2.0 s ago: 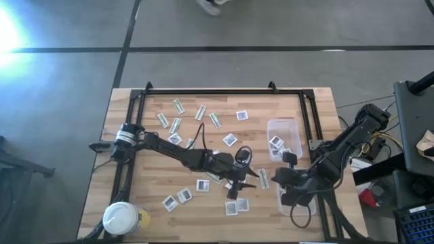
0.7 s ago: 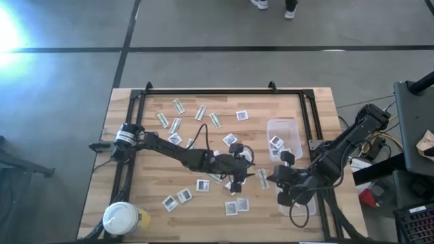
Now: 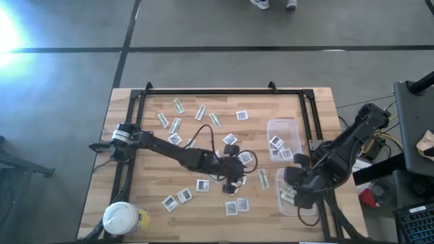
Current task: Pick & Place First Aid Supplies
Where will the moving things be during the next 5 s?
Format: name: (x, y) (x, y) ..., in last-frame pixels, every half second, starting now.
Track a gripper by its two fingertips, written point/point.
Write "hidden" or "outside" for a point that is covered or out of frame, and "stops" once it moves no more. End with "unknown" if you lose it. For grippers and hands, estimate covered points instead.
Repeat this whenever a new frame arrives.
robot's left gripper: (246, 168)/(245, 174) (230, 170)/(230, 177) (214, 175)/(214, 181) (205, 167)/(205, 174) (196, 159)/(197, 166) (195, 157)/(197, 163) (193, 163)/(196, 168) (193, 168)/(195, 174) (189, 183)/(191, 189) (185, 186)/(188, 190) (183, 188)/(186, 192)
robot's right gripper: (290, 185)/(290, 185) (296, 181)/(296, 181) (293, 186)/(293, 186) (294, 184)/(294, 184) (294, 185)/(294, 183) (293, 189)/(293, 182) (284, 178)/(285, 173) (280, 171)/(281, 166) stops

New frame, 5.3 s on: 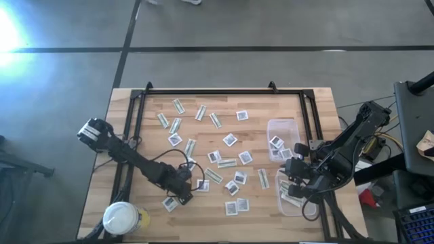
robot's left gripper: (181, 185)/(184, 190) (180, 186)/(182, 187) (185, 186)/(185, 186) (185, 179)/(185, 179) (188, 177)/(188, 177) (201, 193)/(201, 193) (196, 194)/(197, 200) (205, 197)/(205, 204) (199, 194)/(200, 200) (193, 190)/(194, 194) (192, 188)/(194, 193)

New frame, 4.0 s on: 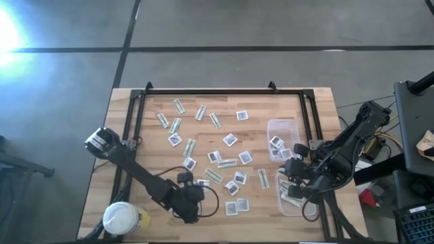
robot's left gripper: (199, 194)/(200, 200) (193, 190)/(194, 194) (192, 188)/(194, 193) (190, 186)/(191, 190) (182, 179)/(183, 183) (184, 175)/(184, 175) (186, 176)/(186, 176) (172, 170)/(172, 170) (174, 171)/(174, 171) (182, 176)/(182, 176) (191, 183)/(191, 183)
robot's right gripper: (279, 171)/(280, 167) (279, 171)/(280, 167) (279, 170)/(280, 167) (279, 171)/(280, 167) (279, 171)/(280, 167) (279, 171)/(279, 168) (279, 171)/(279, 168) (278, 173)/(278, 170) (275, 176)/(275, 173) (263, 182)/(263, 178) (254, 181)/(255, 178)

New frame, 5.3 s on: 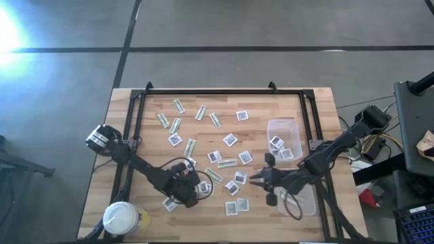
square white wipe packet: (203, 188) (205, 189) (207, 190) (209, 191) (207, 190) (206, 188) (206, 187) (206, 187) (208, 186) (220, 182) (239, 166)
square white wipe packet: (203, 185) (203, 185) (203, 185) (203, 185) (203, 185) (203, 185) (203, 185) (203, 185) (205, 187) (216, 190) (220, 191)
robot's left gripper: (195, 186)/(195, 186) (201, 189)/(201, 189) (204, 187)/(204, 187) (204, 187)/(204, 187) (202, 186)/(202, 186) (200, 185)/(200, 185) (201, 185)/(201, 185) stops
robot's right gripper: (249, 182)/(249, 178) (237, 184)/(237, 180) (227, 191)/(226, 187) (222, 199)/(219, 195) (214, 199)/(212, 196) (213, 195)/(210, 191) (213, 190)/(210, 187) (213, 188)/(211, 186) (214, 185)/(214, 185) (223, 183)/(223, 183) (245, 165)/(245, 165)

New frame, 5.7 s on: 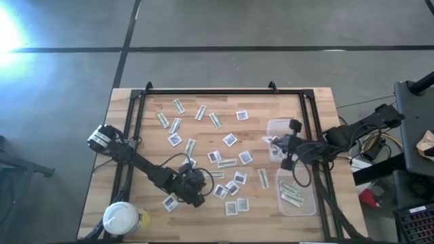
square white wipe packet: (269, 140) (283, 133) (286, 134) (284, 138) (284, 143) (283, 144) hidden hidden (283, 144) stops
robot's left gripper: (206, 184)/(206, 184) (208, 180)/(208, 180) (217, 182)/(217, 182) (218, 181)/(218, 181) (220, 178)/(220, 178) (224, 179)/(224, 179) (224, 177)/(224, 179) (212, 164)/(214, 171) (205, 159)/(210, 163) (208, 159)/(213, 162) (208, 158)/(213, 161)
robot's right gripper: (272, 142)/(272, 142) (286, 131)/(286, 131) (290, 135)/(290, 135) (287, 139)/(287, 139) (286, 141)/(286, 141) (286, 142)/(287, 142) (283, 146)/(286, 142) (278, 150)/(280, 146) (279, 155)/(280, 153) stops

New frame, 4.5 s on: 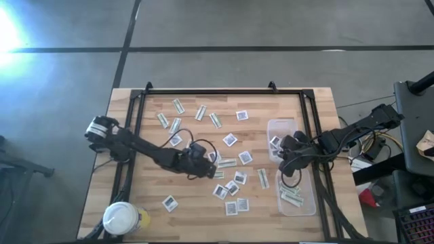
square white wipe packet: (214, 157) (214, 157) (214, 157) (213, 157) (213, 157) (215, 157) (216, 158) (224, 156) stops
robot's left gripper: (208, 159)/(213, 162) (208, 158)/(213, 161) (208, 158)/(213, 160) (207, 153)/(211, 154) (207, 154)/(208, 155) (210, 157)/(210, 157) (214, 156)/(214, 156) (223, 152)/(223, 152) (221, 149)/(221, 149) stops
robot's right gripper: (279, 155)/(280, 153) (279, 155)/(280, 153) (278, 156)/(279, 153) (277, 156)/(279, 153) (277, 156)/(279, 153) (277, 156)/(279, 154) (277, 161)/(278, 158) (267, 169)/(267, 166) (250, 174)/(251, 169) (239, 167)/(241, 158) (233, 157)/(236, 148)

